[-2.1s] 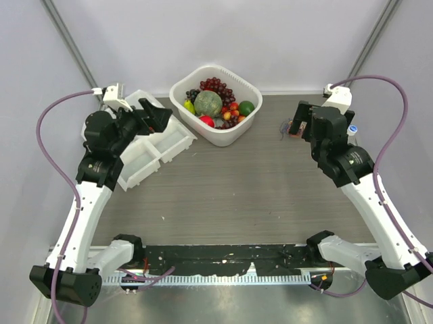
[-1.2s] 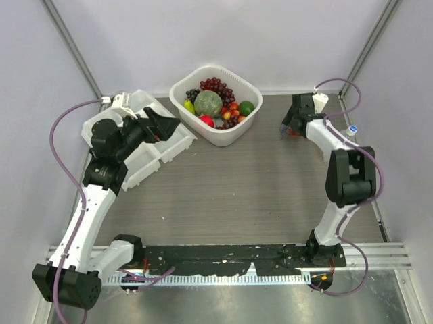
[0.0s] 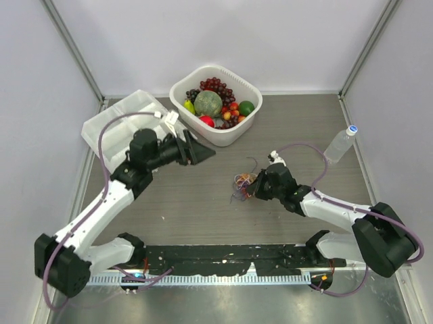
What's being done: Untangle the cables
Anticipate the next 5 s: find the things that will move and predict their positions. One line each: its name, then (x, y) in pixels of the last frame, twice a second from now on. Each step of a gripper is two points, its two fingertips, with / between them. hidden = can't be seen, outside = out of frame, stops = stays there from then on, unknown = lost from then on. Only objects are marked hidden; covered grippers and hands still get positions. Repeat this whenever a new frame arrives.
dark purple cable: (244, 182) (235, 189) (236, 192) (236, 192) (236, 192) (228, 178) (220, 165) (214, 144) (208, 123) (141, 118) (167, 127)
white cable: (243, 182) (235, 190) (237, 193) (238, 194) (237, 194) (236, 192) (241, 196) (233, 199) (225, 202) (231, 194) (232, 194)
yellow cable: (246, 182) (238, 189) (239, 193) (240, 193) (237, 194) (239, 193) (242, 197) hidden hidden (239, 196) (238, 196)
orange cable: (246, 187) (238, 194) (239, 198) (239, 198) (239, 201) (239, 201) (241, 203) (233, 203) (224, 203) (239, 196) (239, 196)
blue-violet cable: (242, 188) (236, 195) (236, 199) (237, 199) (237, 200) (236, 197) (238, 199) hidden hidden (237, 192) (237, 192)
robot's left gripper: (203, 150)/(213, 150) (219, 202)/(224, 203) (225, 202)/(232, 206) (232, 204)/(232, 205) (234, 203)/(234, 203) (222, 178)/(222, 178) (214, 145)/(214, 145) (217, 124)/(217, 124) (204, 91)/(204, 91) (135, 71)/(135, 71) (167, 83)/(167, 83)
robot's right gripper: (247, 190)/(247, 190) (242, 200)/(242, 200) (241, 200)/(242, 201) (241, 200)/(242, 201) (237, 200)/(243, 201) (244, 195)/(255, 197) (248, 195)/(260, 196) (231, 197)/(243, 190) (213, 198)/(225, 191) (253, 182)/(266, 183) (248, 185)/(263, 184)

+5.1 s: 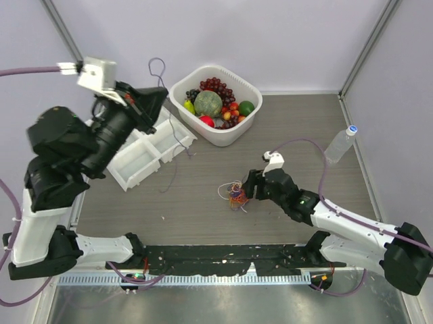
dark purple cable: (170, 128) (197, 177) (196, 189) (197, 189) (197, 189) (195, 189) (192, 186) (179, 160) (166, 135) (167, 137) (166, 140)
white cable: (232, 194) (235, 193) (253, 181) (256, 183) stops
yellow cable: (237, 196) hidden (258, 180) (259, 184) stops
orange cable: (239, 196) hidden (260, 180) (263, 184) stops
blue-violet cable: (237, 192) hidden hidden (262, 180) stops
robot's left gripper: (171, 89)/(171, 89) (185, 134)/(185, 134) (194, 167)/(194, 167) (200, 181)/(220, 185) (202, 182)/(220, 193) (201, 177)/(216, 191) (210, 182)/(211, 183) (195, 143)/(195, 143) (176, 111)/(176, 111) (179, 119)/(179, 119) (172, 130)/(172, 130)
robot's right gripper: (243, 186)/(258, 184) (219, 198)/(226, 196) (250, 190)/(258, 191) (252, 171)/(262, 173) (265, 172)/(275, 174) (267, 171)/(277, 173) (266, 168)/(277, 170) (265, 169)/(275, 171) (265, 161)/(276, 162) (270, 161)/(280, 163) (269, 161)/(279, 163)

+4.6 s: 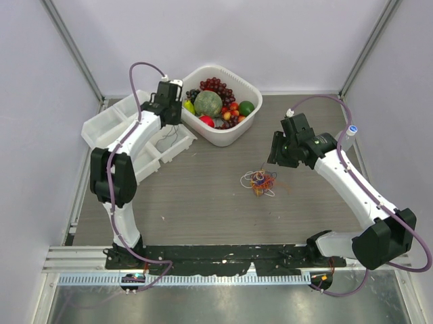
white cable: (256, 183) (256, 183) (256, 183) (256, 183) (256, 183) (256, 183) (256, 183) (256, 183) (256, 183) (256, 183) (245, 184)
yellow cable: (259, 184) (259, 184) (259, 184) (259, 184) (259, 184) (259, 184) (259, 184) (259, 184) (259, 184) (259, 184) (248, 185)
orange cable: (263, 184) (263, 184) (263, 184) (263, 184) (263, 184) (263, 184) (263, 184) (263, 184) (263, 184) (263, 184) (250, 184)
blue-violet cable: (262, 180) (262, 180) (262, 180) (262, 180) (262, 180) (262, 180) (262, 180) (262, 180) (262, 180) (261, 180) (249, 181)
robot's left gripper: (176, 120)/(176, 120) (171, 134)/(171, 134) (169, 139)/(169, 139) (157, 139)/(174, 138) (164, 136)/(177, 134) (174, 138)/(181, 135) (179, 131)/(179, 131) (168, 129)/(168, 129) (163, 136)/(163, 136) (156, 143)/(167, 140) (193, 159)/(205, 158)
robot's right gripper: (269, 161)/(280, 163) (268, 160)/(278, 162) (267, 161)/(277, 164) (269, 165)/(279, 168) (266, 167)/(276, 170) (269, 169)/(280, 172) (271, 168)/(282, 171) (269, 170)/(279, 173) (267, 171)/(278, 175) (266, 174)/(277, 177) (239, 185)/(249, 186)

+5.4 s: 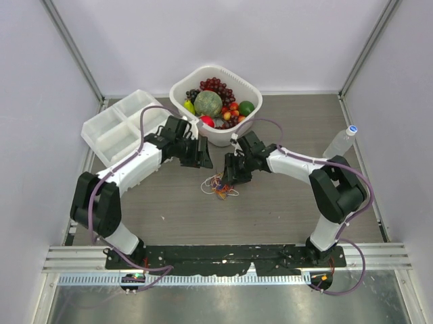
white cable: (218, 186) (218, 185) (219, 184) (217, 173) (223, 116) (196, 114) (220, 121) (233, 121) (232, 114) (227, 101) (194, 133)
yellow cable: (220, 187) (219, 186) (219, 186) (218, 177) (226, 136) (180, 150) (219, 159) (241, 154) (238, 160) (219, 192) (212, 194)
orange cable: (223, 186) (222, 186) (222, 186) (222, 179) (229, 139) (174, 164) (215, 170) (244, 164) (243, 170) (245, 179) (244, 178)
blue-violet cable: (221, 184) (221, 184) (221, 184) (221, 177) (230, 140) (179, 169) (216, 172) (244, 161) (242, 165) (240, 172) (240, 176)
robot's left gripper: (201, 167)/(213, 167) (205, 184)/(213, 185) (209, 185)/(209, 185) (220, 161)/(220, 161) (217, 94)/(217, 94) (209, 64)/(209, 65) (229, 95)/(229, 95) (235, 91)/(235, 91) (236, 88)/(236, 88) (207, 59)/(207, 59) (194, 91)/(194, 91)
robot's right gripper: (222, 184)/(231, 184) (224, 186)/(234, 186) (220, 185)/(232, 184) (216, 176)/(228, 174) (245, 179)/(258, 180) (245, 171)/(257, 171) (232, 155)/(241, 152) (236, 136)/(246, 131) (222, 129)/(230, 125) (241, 176)/(249, 174) (240, 177)/(249, 174)

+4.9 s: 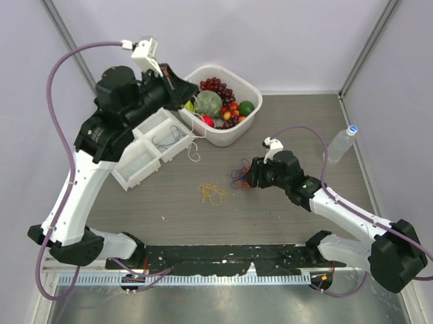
white cable: (196, 132) (183, 144) (186, 168) (194, 172) (190, 172) (190, 170) stops
yellow cable: (212, 194) (213, 194) (214, 192) (214, 193) (221, 191) (237, 184) (246, 181) stops
orange cable: (243, 178) (246, 182) (248, 180) (248, 175) hidden hidden (272, 159) (272, 159) (272, 159) hidden hidden
robot's left gripper: (197, 85)/(197, 85) (176, 119)/(176, 119) (185, 143)/(185, 143) (186, 156)/(186, 156) (179, 165)/(179, 165) (190, 171)/(190, 171) (188, 173)/(204, 175) (186, 168)/(205, 173) (186, 154)/(206, 162) (179, 165)/(199, 175) (187, 175)/(200, 181)
robot's right gripper: (243, 177)/(253, 175) (208, 191)/(211, 189) (238, 188)/(241, 187) (236, 189)/(242, 186) (204, 189)/(209, 185) (244, 185)/(251, 183) (248, 180)/(256, 178) (248, 180)/(255, 179) (244, 178)/(251, 176) (245, 176)/(252, 174) (247, 176)/(254, 175)

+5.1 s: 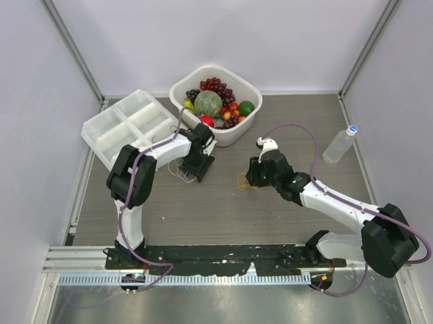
white cable: (187, 169) (190, 168) (181, 146) (159, 129) (141, 139) (134, 161) (134, 167) (135, 165) (136, 164) stops
robot's left gripper: (189, 175)/(200, 181) (195, 177)/(195, 177) (174, 145)/(174, 145) (154, 126)/(154, 126) (145, 128)/(145, 128) (142, 154)/(142, 154) (144, 162)/(144, 162) (140, 163)/(142, 161) (123, 151)/(139, 141) (127, 141)/(141, 133) (136, 142)/(143, 139)
robot's right gripper: (247, 176)/(254, 175) (247, 178)/(254, 176) (244, 180)/(251, 179) (241, 177)/(248, 175) (239, 175)/(245, 173) (239, 175)/(246, 173) (240, 175)/(247, 174) (243, 175)/(250, 174) stops

